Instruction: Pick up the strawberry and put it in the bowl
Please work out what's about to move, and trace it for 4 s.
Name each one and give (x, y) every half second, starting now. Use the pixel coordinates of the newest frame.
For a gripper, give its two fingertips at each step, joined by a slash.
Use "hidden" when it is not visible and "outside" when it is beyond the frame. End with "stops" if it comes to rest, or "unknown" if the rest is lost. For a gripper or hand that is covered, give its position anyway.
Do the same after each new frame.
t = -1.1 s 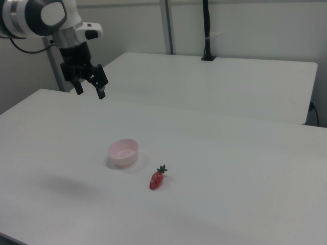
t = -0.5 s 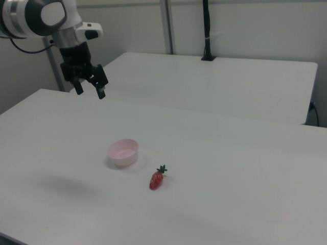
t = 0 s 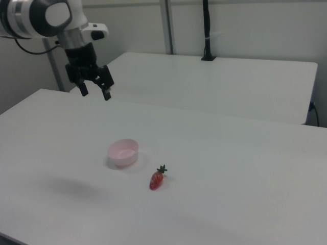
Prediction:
red strawberry: (157, 179) (157, 179) (157, 179) (157, 179) (146, 167) (134, 155) (123, 145) (124, 148) (125, 152)
gripper: (107, 99)/(86, 95) (142, 131)/(119, 130) (160, 174)/(141, 167) (162, 185)/(146, 179) (162, 175)/(154, 172) (141, 151)/(133, 148) (127, 150)/(120, 147) (127, 141)/(112, 132) (97, 99)/(82, 91)

